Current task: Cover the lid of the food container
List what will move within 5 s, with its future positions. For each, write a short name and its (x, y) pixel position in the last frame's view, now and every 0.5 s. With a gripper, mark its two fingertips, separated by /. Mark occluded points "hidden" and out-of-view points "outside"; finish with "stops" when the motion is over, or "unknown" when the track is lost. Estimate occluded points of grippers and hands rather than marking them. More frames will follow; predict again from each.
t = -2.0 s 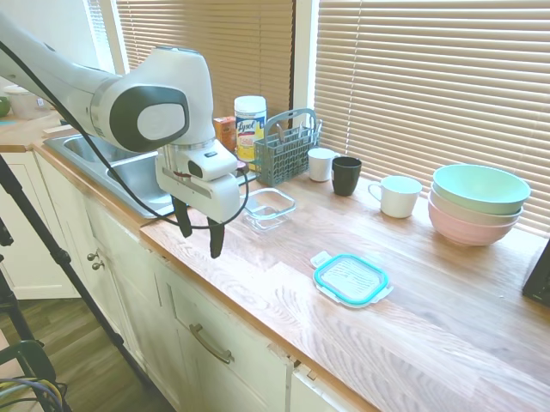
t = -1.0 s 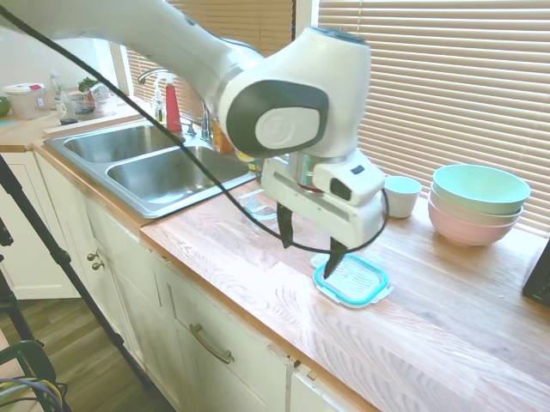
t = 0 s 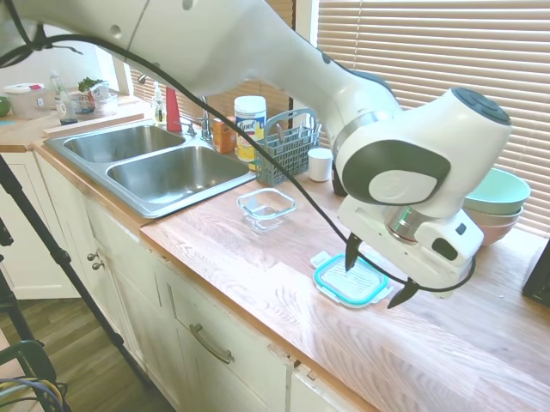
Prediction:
clear lid with blue rim: (351, 280) (351, 280) (351, 280) (351, 280) (351, 280) (349, 278) (346, 276) (334, 264) (322, 251) (311, 237) (309, 220)
gripper: (388, 302)/(352, 271) (388, 306)/(354, 272) (384, 308)/(354, 274) (385, 306)/(356, 271) (386, 300)/(357, 267) (385, 298)/(360, 269) (382, 298)/(370, 281) (379, 293)/(376, 288) (363, 258)/(363, 258) (336, 220)/(336, 220) (319, 197)/(319, 197)

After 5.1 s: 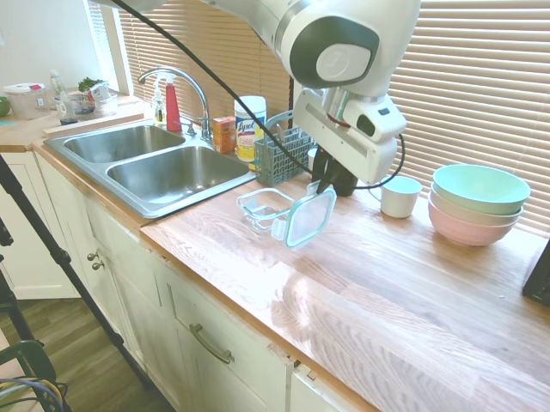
clear lid with blue rim: (308, 217) (306, 202) (303, 190) (298, 192) (291, 193) (284, 196) (274, 192) (264, 187) (265, 188) (268, 191) (268, 195)
gripper: (319, 193)/(319, 193) (314, 161)/(314, 161) (312, 159)/(312, 159) (306, 162)/(306, 162) (300, 164)/(300, 164) (291, 166)/(291, 166) (275, 159)/(275, 159) (261, 154)/(261, 154) (256, 158)/(256, 158) (262, 161)/(262, 161) (254, 170)/(254, 170)

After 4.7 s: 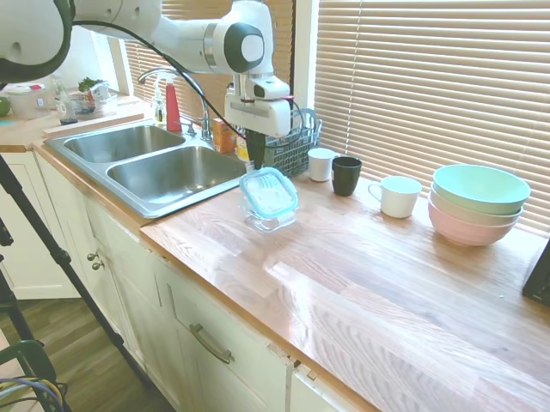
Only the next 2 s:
clear lid with blue rim: (268, 193) (267, 197) (268, 201) (271, 203) (273, 204)
gripper: (258, 165)/(258, 165) (253, 174)/(253, 174) (253, 182)/(253, 182) (255, 184)/(255, 184) (260, 187)/(253, 184)

